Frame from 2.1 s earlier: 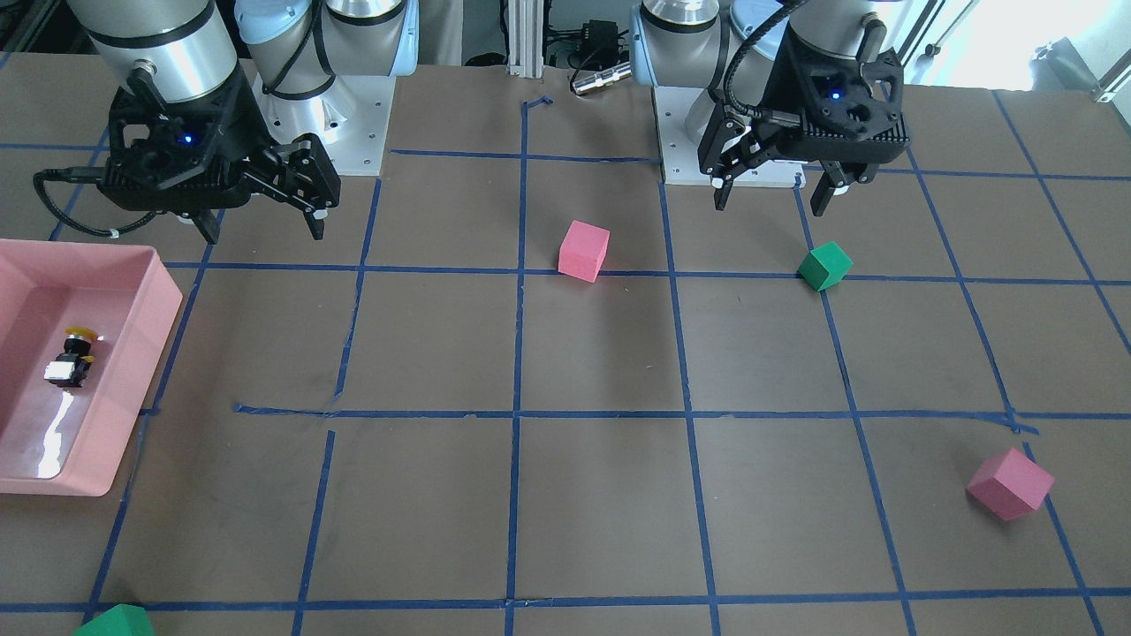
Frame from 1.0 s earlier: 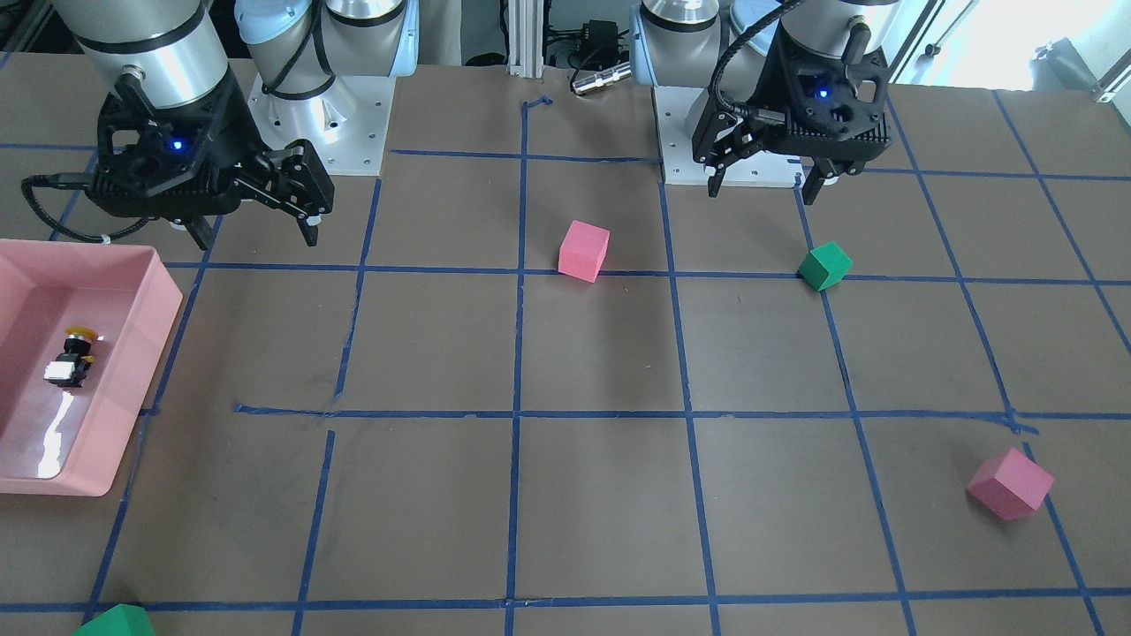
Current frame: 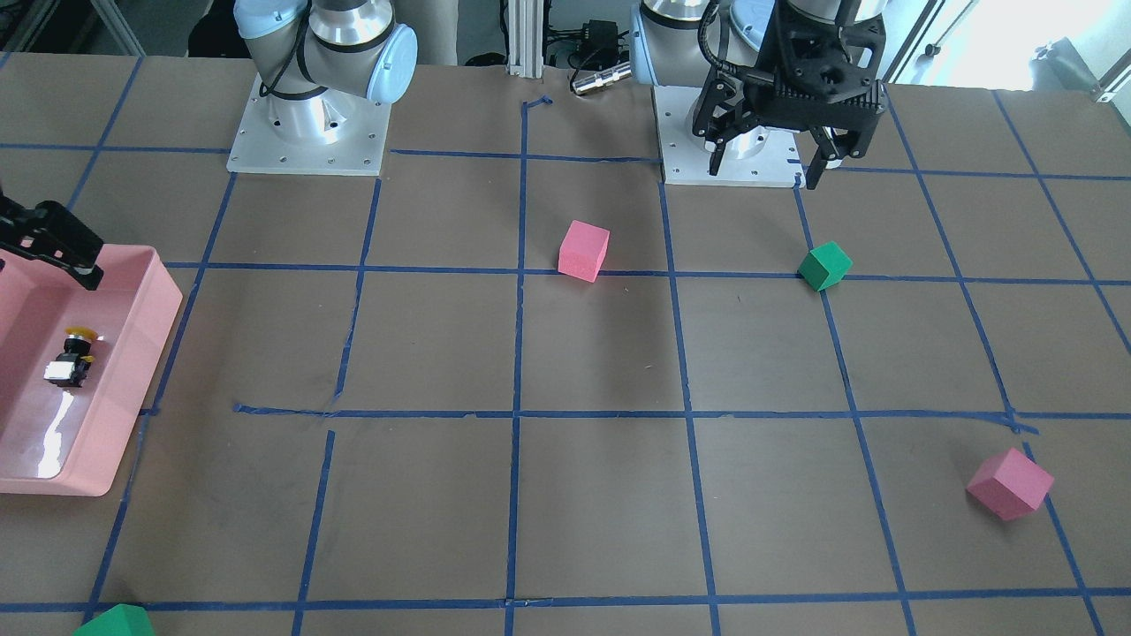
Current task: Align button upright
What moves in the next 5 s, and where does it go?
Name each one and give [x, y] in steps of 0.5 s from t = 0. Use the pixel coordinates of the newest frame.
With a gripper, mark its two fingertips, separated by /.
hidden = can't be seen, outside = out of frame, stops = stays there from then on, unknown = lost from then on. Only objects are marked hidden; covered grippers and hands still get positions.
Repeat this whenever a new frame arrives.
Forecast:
robot's right gripper: [96, 282]/[5, 273] [11, 321]/outside [36, 348]/outside [56, 360]/outside [62, 365]/outside [65, 367]/outside [61, 375]/outside [67, 377]/[1, 373] [73, 381]/[8, 376] [76, 378]/[11, 374] [85, 370]/[21, 367]

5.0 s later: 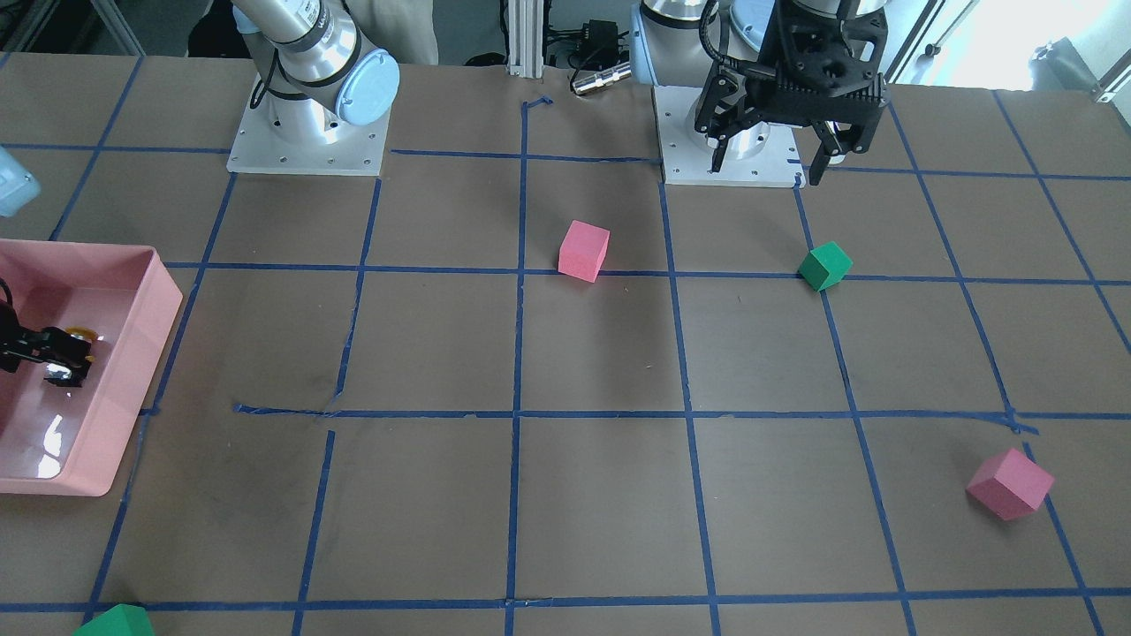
yellow-capped push button: [72, 357] [72, 357] [68, 357] [50, 351] [21, 341] [30, 343] [117, 371] hidden hidden hidden hidden
robot's right gripper: [85, 371]/[20, 367] [87, 370]/[23, 366] [81, 370]/[39, 369] [72, 371]/[44, 370] [44, 361]/[14, 360] outside [96, 374]/[54, 378] [359, 392]/[322, 392] [491, 402]/[460, 399] [542, 413]/[513, 412] [545, 415]/[518, 415]

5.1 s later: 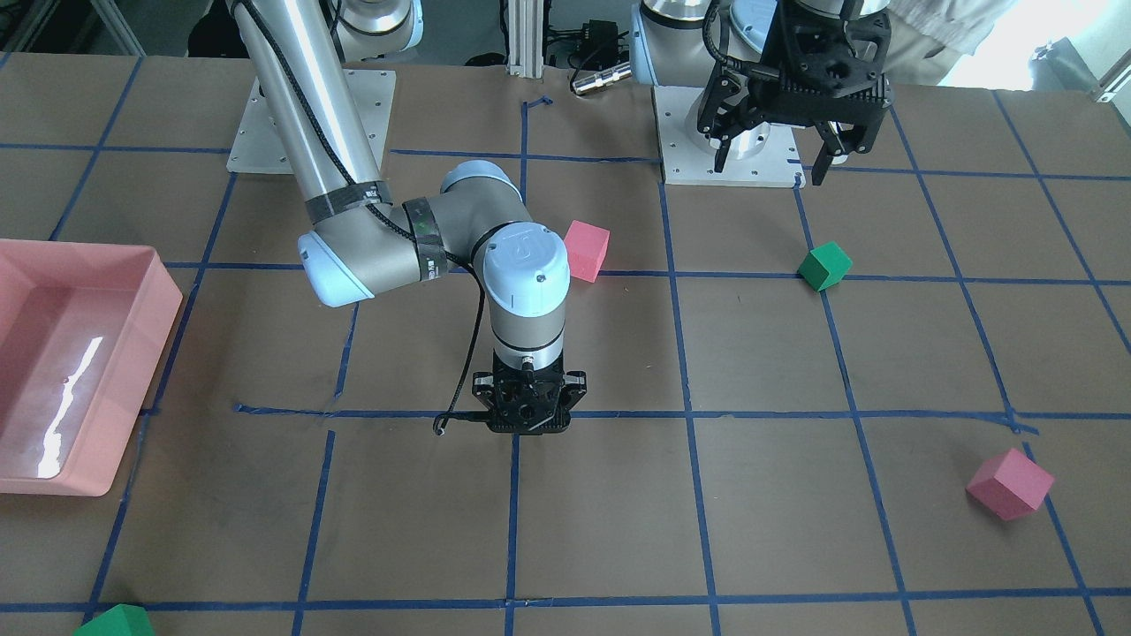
robot's left gripper: [814, 172]/[723, 165] [815, 173]/[724, 166] [823, 178]/[730, 172] [812, 199]/[721, 192] [795, 208]/[709, 207] [719, 224]/[639, 228] [654, 268]/[583, 271] [617, 303]/[552, 306] [594, 330]/[532, 333] [585, 344]/[525, 346] [577, 350]/[528, 352]
robot's right gripper: [545, 414]/[517, 414] [543, 409]/[516, 408] [545, 407]/[517, 407] [549, 398]/[503, 399] [544, 373]/[476, 379] [415, 342]/[333, 343] [286, 273]/[189, 267] [276, 260]/[179, 254] stops

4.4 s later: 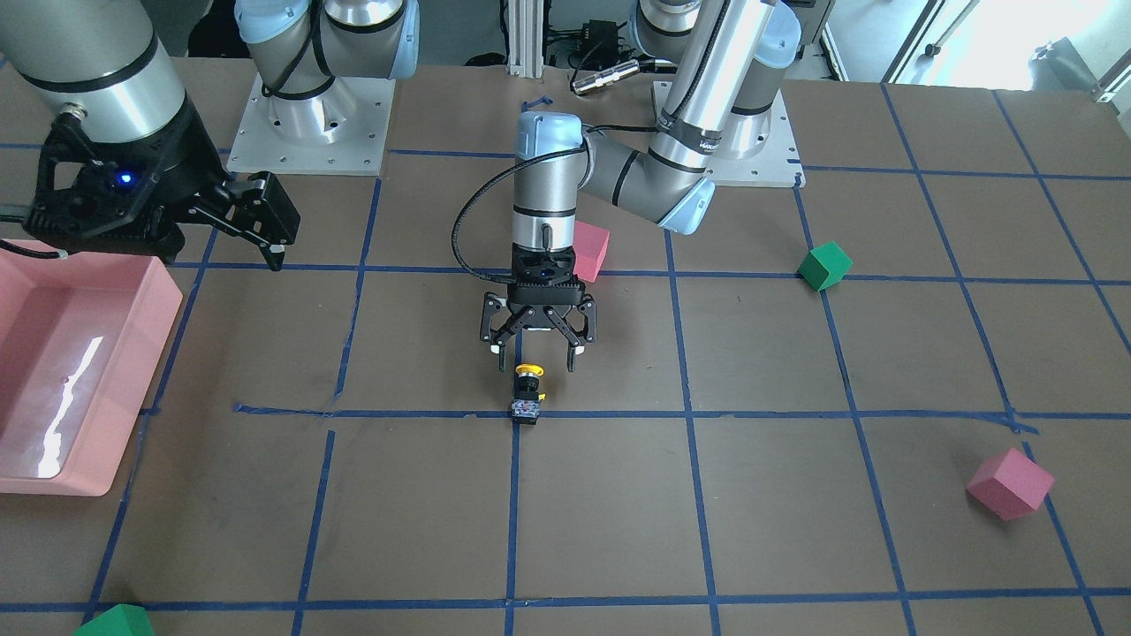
yellow-capped push button: [527, 394] [527, 394] [527, 394] [519, 381] [510, 364] [505, 365] [500, 368] [501, 374] [511, 384] [521, 395] [521, 396]
robot's left gripper: [587, 343]/[527, 345] [580, 348]/[525, 350] [564, 357]/[538, 357] [555, 364]/[528, 364] [545, 333]/[517, 337] [510, 295]/[488, 312] [511, 318]/[499, 342] [521, 336]/[511, 361] [530, 348]/[521, 373] [543, 351]/[533, 378] [553, 327]/[529, 385]

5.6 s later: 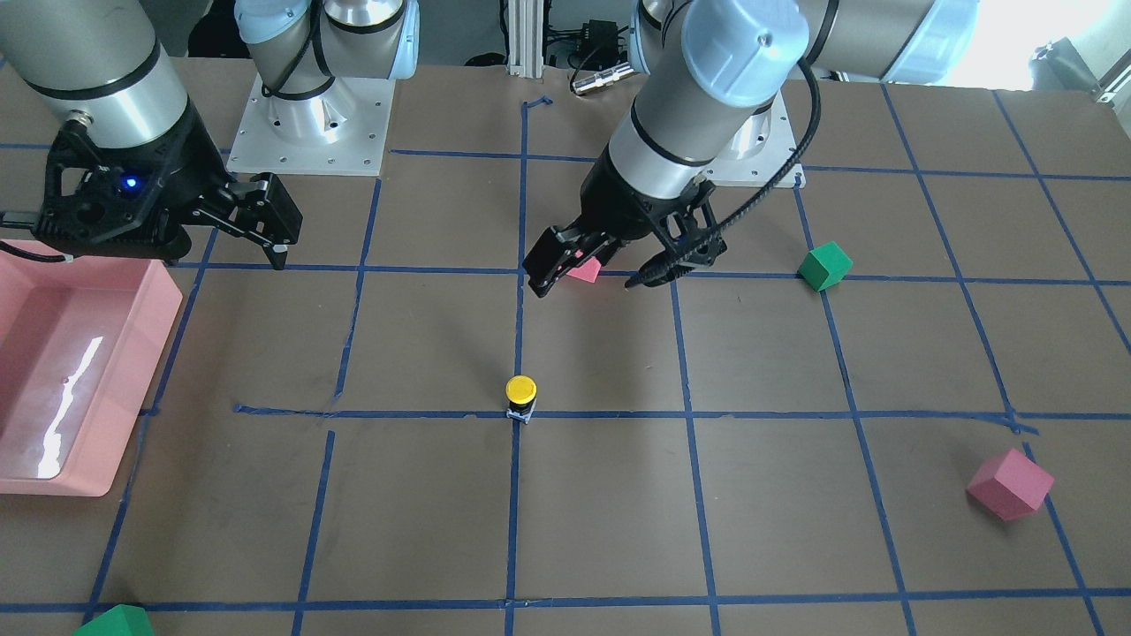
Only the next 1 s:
robot's left gripper: [603, 253]/[546, 291] [693, 190]/[612, 200] [765, 170]/[676, 167]

